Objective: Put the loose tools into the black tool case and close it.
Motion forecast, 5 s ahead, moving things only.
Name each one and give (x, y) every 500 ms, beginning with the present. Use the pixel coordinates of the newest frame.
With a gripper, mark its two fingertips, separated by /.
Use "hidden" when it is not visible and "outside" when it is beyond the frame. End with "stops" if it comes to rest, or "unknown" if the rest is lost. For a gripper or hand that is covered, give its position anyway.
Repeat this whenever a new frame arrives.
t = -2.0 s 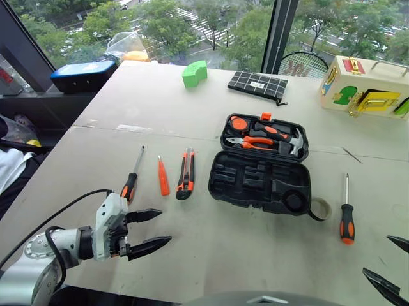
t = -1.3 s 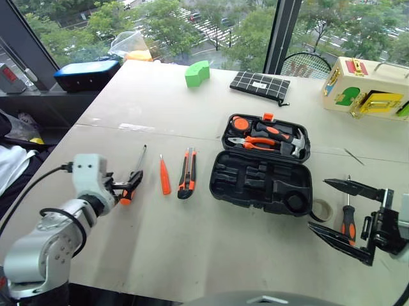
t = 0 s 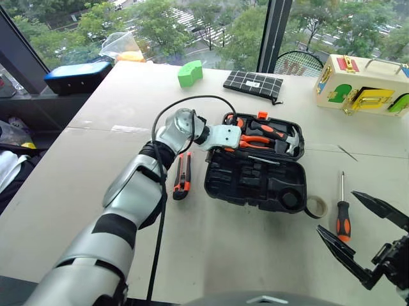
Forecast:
black and orange flathead screwdriver: (246, 156) (246, 156) (248, 157) (251, 158) (251, 162) (251, 167) (245, 166) (246, 163) (249, 159) (249, 161) (248, 163)
left gripper: (246, 154)/(243, 159) (247, 154)/(244, 159) (245, 154)/(242, 160) (243, 155)/(239, 162) (243, 159)/(240, 166) (247, 165)/(244, 172) (246, 147)/(244, 152) (247, 153)/(246, 157) (247, 159)/(245, 163) (251, 150)/(249, 155) (254, 160)/(252, 164)
right gripper: (317, 226)/(351, 192) (314, 227)/(349, 191) (324, 222)/(354, 185) (335, 219)/(361, 181) (336, 216)/(362, 178) (337, 215)/(363, 177) (336, 215)/(363, 178) (333, 215)/(359, 177) (332, 214)/(358, 177) (329, 210)/(355, 173) (329, 207)/(358, 173)

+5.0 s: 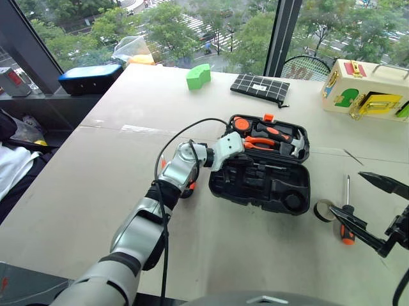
black and orange Phillips screwdriver: (346, 215) (346, 215) (350, 213) (353, 212) (356, 212) (350, 200) (322, 162) (277, 166) (271, 170) stops
left gripper: (254, 160)/(252, 164) (243, 164)/(238, 187) (225, 165)/(225, 188) (207, 166)/(213, 189) (204, 177)/(210, 208) (212, 180)/(217, 217) (204, 164)/(216, 192) (185, 171)/(198, 196) (182, 173)/(196, 197) (180, 174)/(194, 197) (176, 176)/(191, 197)
right gripper: (329, 207)/(358, 173) (330, 206)/(366, 197) (330, 186)/(353, 179) (330, 167)/(341, 161) (319, 172)/(328, 164) (334, 191)/(348, 179) (313, 160)/(316, 150) (276, 168)/(278, 162) (268, 173)/(270, 167) (265, 169)/(267, 164) (262, 165)/(265, 160)

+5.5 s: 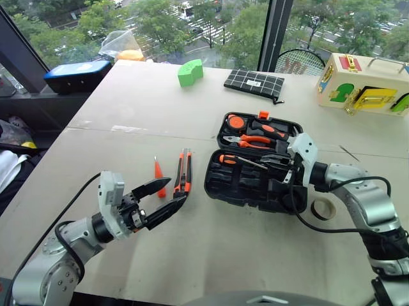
left gripper: (172, 178)/(187, 196) (172, 181)/(187, 199) (172, 182)/(187, 200) (171, 178)/(187, 195) (128, 178)/(156, 173) (141, 175)/(170, 171) (147, 176)/(166, 173) (149, 168)/(161, 166) (142, 145)/(168, 143) (152, 169)/(177, 167) (153, 175)/(160, 173)
right gripper: (260, 161)/(263, 156) (264, 164)/(266, 159) (270, 157)/(273, 152) (268, 169)/(271, 164) (265, 180)/(279, 152) (273, 186)/(286, 154) (277, 189)/(290, 157) (281, 193)/(297, 163) (284, 199)/(306, 170) (290, 193)/(306, 161) (291, 192)/(307, 159)

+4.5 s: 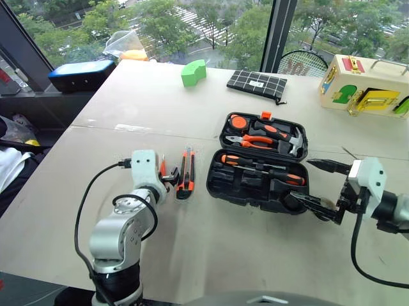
orange voltage tester pen: (162, 178) (156, 177) (214, 149) (236, 163) (238, 169) stops
left gripper: (152, 169)/(177, 167) (153, 175)/(160, 173) (210, 145)/(214, 151) (232, 160)/(231, 167) (236, 161)/(234, 167) (240, 155)/(239, 160) (244, 148)/(243, 152) (243, 164)/(242, 168) (247, 163)/(247, 167) (231, 179)/(222, 217) (161, 154)/(185, 159)
right gripper: (290, 193)/(306, 161) (291, 192)/(307, 159) (290, 190)/(309, 160) (294, 201)/(317, 171) (297, 211)/(319, 180) (298, 212)/(319, 181) (298, 214)/(319, 183) (298, 212)/(320, 182) (302, 210)/(323, 182) (307, 214)/(328, 191) (277, 212)/(294, 179)

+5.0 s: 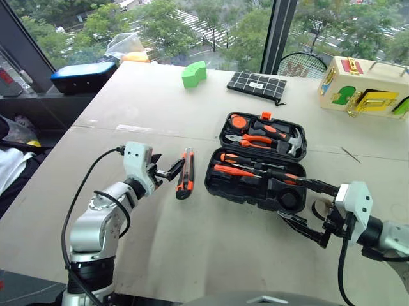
orange and black utility knife: (185, 175) (185, 175) (188, 174) (191, 175) (192, 175) (195, 174) (197, 170) (194, 172) (198, 170) stops
left gripper: (161, 154)/(185, 159) (165, 156)/(189, 157) (180, 168)/(197, 168) (192, 143)/(205, 145) (183, 144)/(207, 149) (187, 164)/(204, 165) (189, 149)/(196, 149) (214, 120)/(227, 128) (194, 152)/(215, 156) (192, 155)/(212, 158) (194, 159)/(208, 160)
right gripper: (277, 212)/(294, 179) (281, 211)/(298, 178) (283, 212)/(300, 178) (288, 215)/(308, 184) (288, 217)/(310, 187) (290, 210)/(309, 179) (290, 214)/(310, 183) (293, 217)/(315, 187) (288, 214)/(308, 182) (295, 216)/(312, 182) (297, 212)/(314, 178)

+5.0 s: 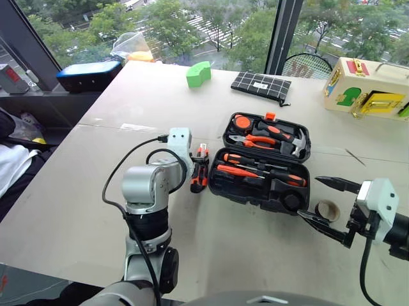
orange and black utility knife: (200, 170) (195, 161) (192, 149) (234, 161) (243, 184) (243, 188) (243, 189) (247, 191) (244, 190) stops
left gripper: (194, 159)/(208, 160) (192, 149)/(203, 149) (189, 136)/(198, 136) (241, 155)/(243, 165) (252, 178)/(250, 190) (263, 171)/(259, 197) (245, 178)/(243, 182) (255, 184)/(253, 188) (248, 178)/(247, 182) (247, 182)/(247, 217) (247, 173)/(251, 210)
right gripper: (297, 212)/(314, 178) (297, 211)/(314, 178) (297, 209)/(314, 177) (293, 215)/(314, 183) (300, 223)/(325, 193) (302, 222)/(327, 192) (302, 221)/(327, 189) (304, 219)/(328, 189) (311, 210)/(336, 189) (311, 219)/(327, 203) (314, 208)/(320, 203)

